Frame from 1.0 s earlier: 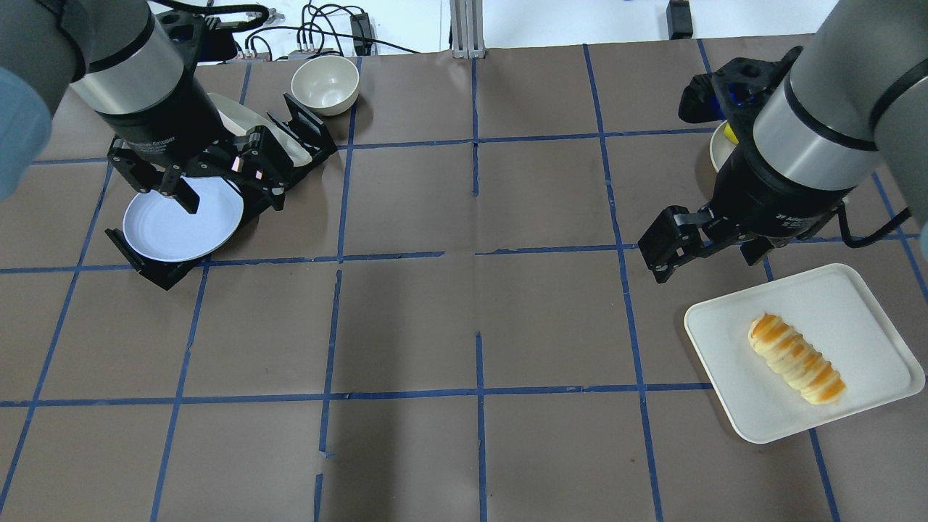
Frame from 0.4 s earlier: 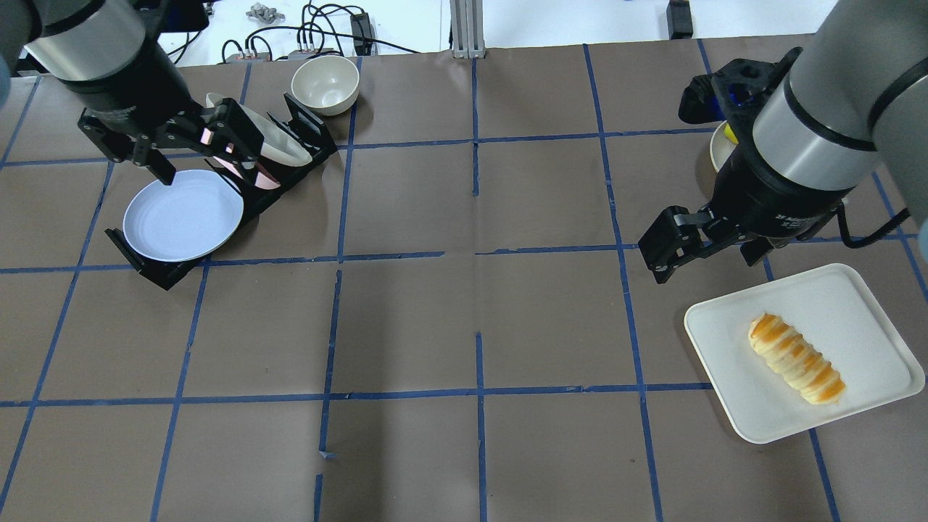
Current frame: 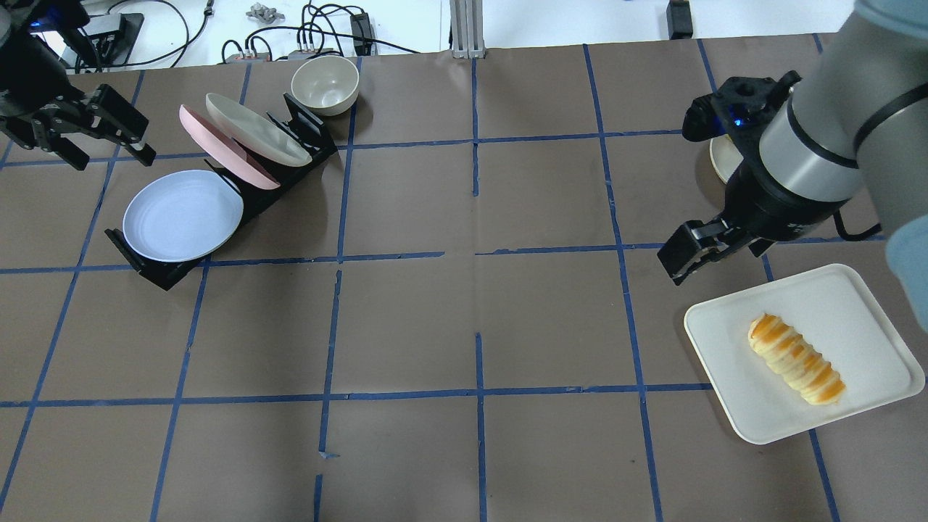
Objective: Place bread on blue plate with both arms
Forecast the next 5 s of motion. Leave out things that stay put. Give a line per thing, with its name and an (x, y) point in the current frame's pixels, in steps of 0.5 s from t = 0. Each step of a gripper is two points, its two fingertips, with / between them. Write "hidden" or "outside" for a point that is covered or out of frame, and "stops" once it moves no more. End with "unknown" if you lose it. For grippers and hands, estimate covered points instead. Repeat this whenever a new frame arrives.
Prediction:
blue plate: (183, 216) (183, 216) (183, 216) (183, 216) (182, 214) (175, 209) (158, 213) (149, 209) (209, 207) (348, 225) (449, 231)
golden bread roll: (796, 358) (796, 358) (796, 358) (796, 358) (796, 358) (796, 358) (799, 360) (809, 357) (824, 333) (821, 291) (785, 272)
robot's left gripper: (89, 164)/(152, 160) (64, 169)/(108, 165) (95, 194)/(128, 188) (133, 215)/(159, 207) (144, 213)/(153, 210) (133, 201)/(136, 200) (114, 204)/(116, 204) (86, 196)/(88, 196) (150, 190)/(152, 190) (298, 210)/(301, 210) (394, 217)/(396, 217)
robot's right gripper: (674, 276)/(748, 252) (754, 298)/(810, 265) (788, 328)/(833, 295) (785, 348)/(825, 317) (776, 364)/(815, 335) (772, 366)/(808, 339) (783, 361)/(803, 347) (799, 355)/(803, 353) (816, 327)/(821, 325) (816, 276)/(822, 274) (775, 257)/(782, 256)

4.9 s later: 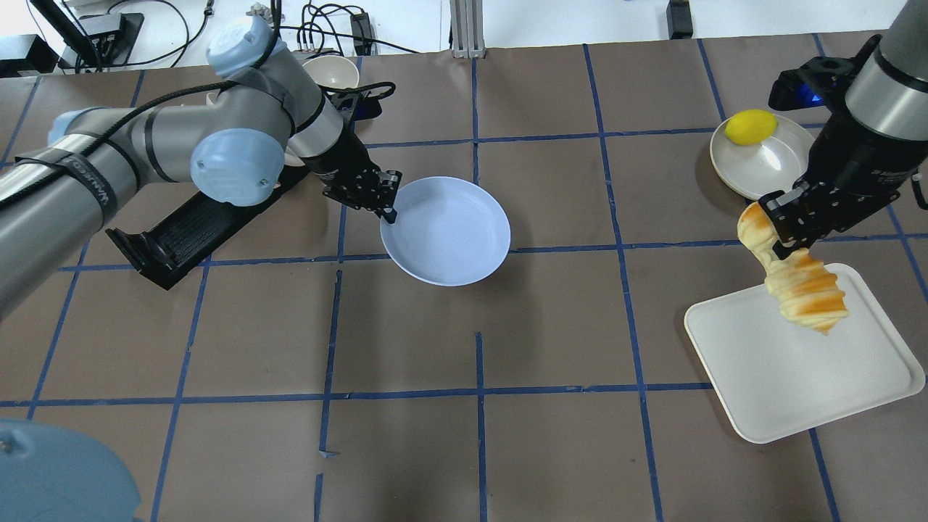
blue plate: (445, 231) (471, 235) (477, 248) stops
golden bread roll: (792, 270) (744, 290) (713, 316) (640, 297) (566, 278) (496, 257) (481, 249) (463, 249) stops
robot's left gripper: (388, 218)/(390, 217) (420, 223)/(422, 223) (407, 228)/(429, 228) (306, 209)/(359, 205) (215, 190)/(282, 191) (184, 164)/(259, 165) (178, 166)/(254, 165) (174, 174)/(251, 168) stops
robot's right gripper: (782, 256)/(789, 255) (732, 271)/(739, 270) (705, 294)/(713, 293) (681, 307)/(688, 306) (567, 270)/(573, 269) (491, 242)/(496, 241) (474, 232)/(482, 230) (463, 237)/(498, 226) (482, 201)/(535, 189) (583, 176)/(647, 165) (668, 212)/(747, 203)

